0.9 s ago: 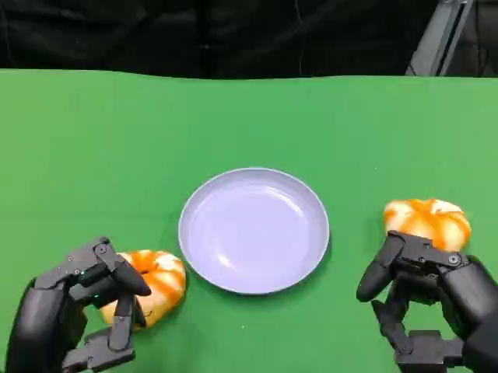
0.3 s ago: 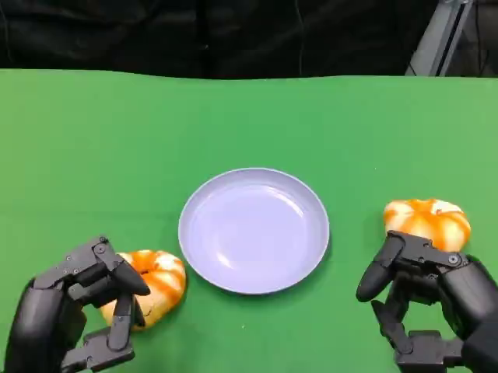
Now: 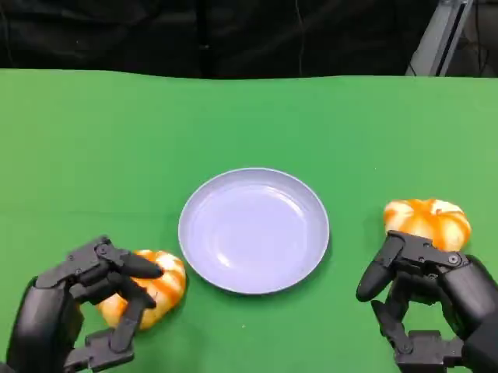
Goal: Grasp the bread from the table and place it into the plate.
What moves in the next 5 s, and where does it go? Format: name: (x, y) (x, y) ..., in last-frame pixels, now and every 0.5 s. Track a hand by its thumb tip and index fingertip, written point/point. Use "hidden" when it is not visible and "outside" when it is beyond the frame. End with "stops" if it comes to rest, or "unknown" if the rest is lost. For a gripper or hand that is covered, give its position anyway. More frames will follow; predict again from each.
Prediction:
orange striped bread bun: (140, 289) (140, 289) (140, 289) (135, 284) (133, 262) (145, 234) (190, 205) (235, 219) (246, 243) (245, 248) (245, 248)
left robot hand: (140, 299)/(161, 273) (163, 330)/(156, 239) (153, 341)/(163, 253) (138, 324)/(148, 262) (134, 294)/(144, 248) (148, 274)/(153, 229) (191, 247)/(197, 204) (224, 247)/(248, 195) (227, 261)/(260, 189) (214, 259)/(235, 185) (168, 274)/(193, 243)
right robot hand: (373, 302)/(360, 298) (370, 303)/(356, 299) (368, 303)/(354, 299) (368, 302)/(353, 299) (368, 302)/(353, 299) (367, 302)/(352, 299) stops

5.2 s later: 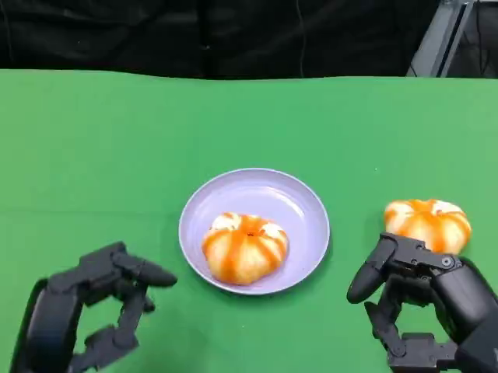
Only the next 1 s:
left robot hand: (142, 286)/(175, 281) (125, 297)/(156, 296) (131, 299)/(156, 297)

